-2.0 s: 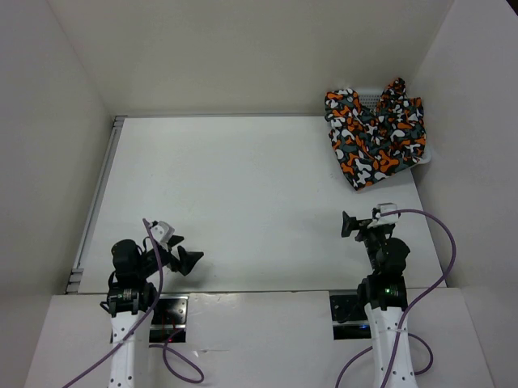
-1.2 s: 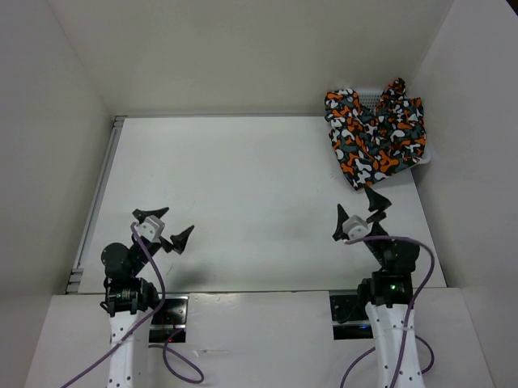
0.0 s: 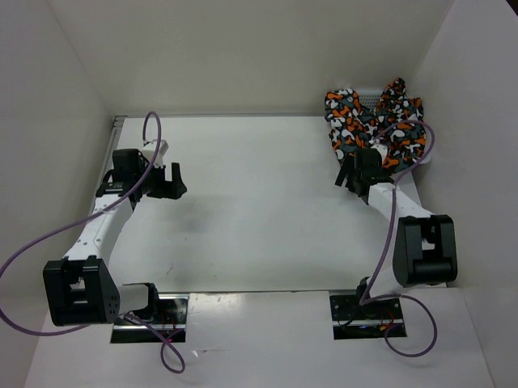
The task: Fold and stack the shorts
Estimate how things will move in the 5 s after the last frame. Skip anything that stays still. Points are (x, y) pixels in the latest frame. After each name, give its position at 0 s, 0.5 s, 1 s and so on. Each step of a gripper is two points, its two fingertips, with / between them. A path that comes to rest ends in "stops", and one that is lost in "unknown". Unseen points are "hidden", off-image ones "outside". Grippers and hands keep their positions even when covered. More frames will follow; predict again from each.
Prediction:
orange camouflage shorts: (375, 136) (375, 135) (375, 133) (374, 129) (369, 126) (308, 145) (282, 164) (282, 163) (282, 163) (283, 163) (282, 152)
robot's left gripper: (162, 185)/(186, 188) (163, 186)/(186, 189) (163, 186)/(186, 188) (164, 182)/(187, 185) (168, 177)/(191, 182) (151, 163)/(177, 167) (153, 183)/(177, 185) (172, 192)/(194, 193) (183, 188)/(203, 191) (197, 186)/(210, 189) (209, 186)/(209, 186)
robot's right gripper: (344, 180)/(367, 189) (348, 174)/(368, 183) (356, 180)/(357, 180) (361, 156)/(361, 156) (366, 89)/(366, 89) (245, 74)/(260, 69) (240, 164)/(257, 155) (324, 192)/(332, 192) (333, 198)/(347, 198) (332, 202)/(337, 201) (334, 185)/(335, 185)

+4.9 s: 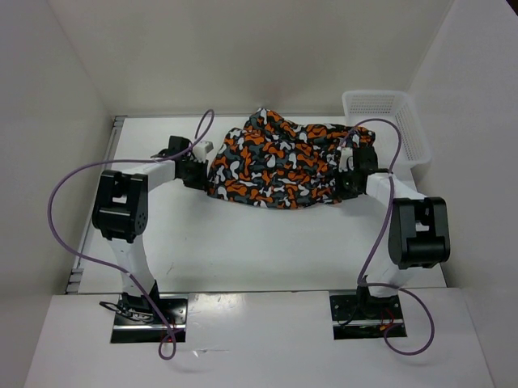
orange camouflage shorts: (283, 162) (278, 116) (225, 90) (190, 102) (174, 121) (203, 162) (240, 170) (244, 185) (249, 199) stops
robot's left gripper: (209, 188)/(209, 188) (185, 120)/(185, 120) (104, 61)/(104, 61) (78, 61)/(78, 61) outside (121, 57)/(121, 57) (175, 119)/(175, 119) (191, 191)/(191, 191) (203, 228)/(203, 228) (189, 233)/(210, 235) (183, 214)/(204, 215)
robot's right gripper: (335, 197)/(336, 196) (333, 95)/(334, 95) (309, 55)/(311, 55) (289, 96)/(290, 95) (299, 106)/(300, 104) (285, 113)/(286, 113) (293, 129)/(294, 128) (317, 157)/(318, 156) (323, 180)/(329, 178) (317, 184)/(337, 177) (305, 185)/(326, 183)

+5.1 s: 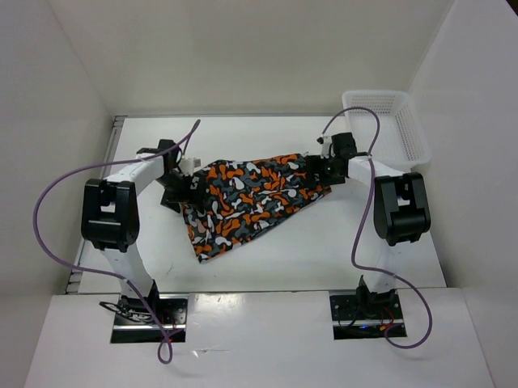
orange camouflage shorts: (247, 200) (247, 195) (249, 194) (250, 194) (250, 194) (250, 194) (249, 194) (248, 195) (248, 195) (250, 195) (258, 189)
robot's left gripper: (182, 211)/(203, 212) (195, 196)/(195, 196) (180, 173)/(195, 174) (189, 156)/(199, 156) (199, 162)/(203, 163) (198, 161)/(198, 161) (189, 157)/(189, 157) (180, 158)/(192, 159) (172, 146)/(188, 148) (235, 190)/(248, 196) (246, 185)/(258, 192)
robot's right gripper: (305, 186)/(324, 184) (315, 192)/(315, 192) (318, 200)/(320, 200) (316, 202)/(324, 200) (315, 202)/(326, 199) (315, 202)/(327, 198) (315, 202)/(327, 198) (310, 200)/(328, 195) (315, 199)/(319, 198) (317, 198)/(317, 198) (322, 169)/(322, 169)

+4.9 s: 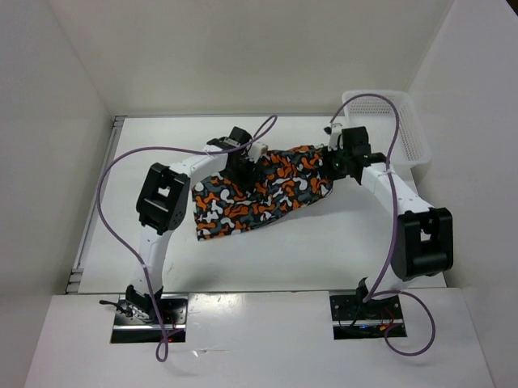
orange camouflage shorts: (257, 189) (261, 186) (261, 186) (252, 189) (243, 191) (238, 191) (237, 191) stops
robot's left gripper: (241, 186)/(253, 193) (260, 184)/(272, 191) (202, 180)/(217, 183) (217, 188)/(217, 188) (219, 189)/(219, 189) (211, 186)/(213, 186) (186, 169)/(200, 169) (221, 172)/(231, 174) (231, 187)/(236, 188) (227, 187)/(227, 187) (215, 185)/(215, 185)
robot's right gripper: (321, 175)/(321, 175) (319, 167)/(319, 167) (318, 169)/(318, 169) (297, 166)/(297, 165) (237, 184)/(237, 183) (204, 206)/(215, 184) (239, 200)/(243, 193) (259, 207)/(265, 198) (260, 207)/(263, 202) (264, 206)/(264, 206) (263, 202)/(263, 202)

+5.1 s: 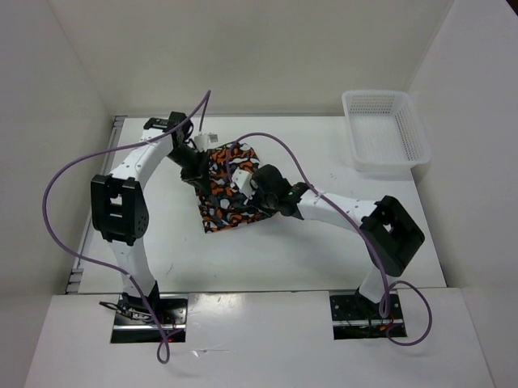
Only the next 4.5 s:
robot's left gripper: (210, 192)/(210, 192) (202, 213)/(213, 211) (192, 185)/(210, 182) (205, 191)/(208, 190) (209, 167)/(215, 167) (203, 154)/(218, 156) (217, 203)/(223, 203) (206, 182)/(224, 184) (127, 159)/(154, 157) (119, 176)/(147, 173)
robot's right gripper: (262, 203)/(262, 203) (262, 210)/(262, 209) (253, 203)/(255, 198) (237, 215)/(238, 214) (238, 220)/(238, 220) (238, 188)/(238, 188) (261, 202)/(262, 202) (267, 170)/(268, 169) (350, 143)/(352, 142) (355, 159)/(358, 158)

